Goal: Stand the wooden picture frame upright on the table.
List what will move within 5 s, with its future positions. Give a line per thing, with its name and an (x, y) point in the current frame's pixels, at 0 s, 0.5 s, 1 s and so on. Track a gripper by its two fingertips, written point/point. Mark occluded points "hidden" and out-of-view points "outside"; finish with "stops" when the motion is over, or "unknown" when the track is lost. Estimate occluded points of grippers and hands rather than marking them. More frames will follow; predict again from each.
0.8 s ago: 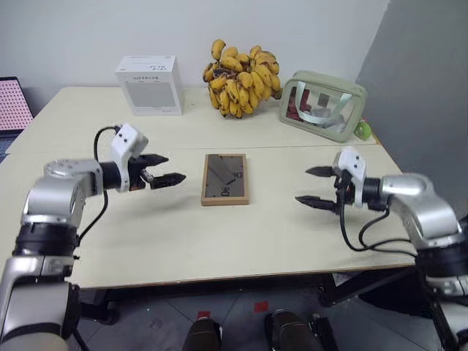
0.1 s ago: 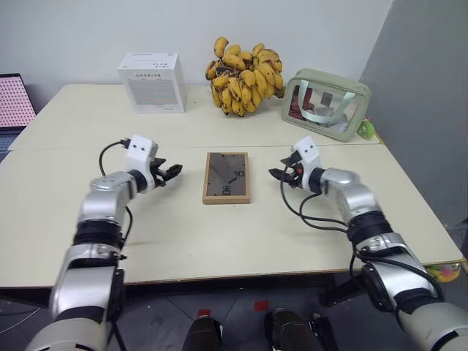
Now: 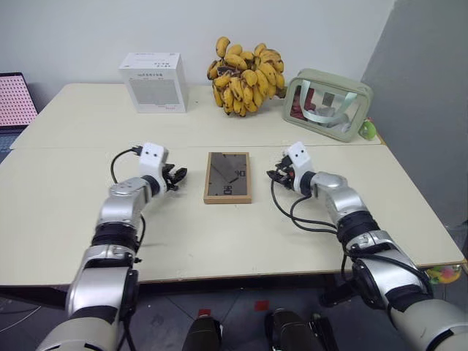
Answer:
wooden picture frame: (227, 178) (228, 181) (249, 215) (242, 217) (235, 219) (235, 212) (239, 191) (241, 180) (245, 185) (249, 190) (254, 189)
left gripper: (175, 165)/(186, 170) (205, 183)/(205, 185) (217, 225)/(218, 227) (229, 226)/(228, 231) (242, 226)/(238, 235) (247, 223)/(242, 232) (246, 209)/(241, 217) (243, 201)/(239, 207) (246, 203)/(241, 210) (248, 205)/(243, 213) (253, 204)/(247, 211)
right gripper: (276, 165)/(266, 173) (252, 182)/(251, 185) (282, 216)/(281, 218) (272, 217)/(271, 219) (262, 218)/(261, 220) (261, 206)/(259, 210) (262, 177)/(257, 185) (259, 161)/(251, 173) (269, 160)/(261, 178) (278, 158)/(272, 182) (272, 168)/(274, 185)

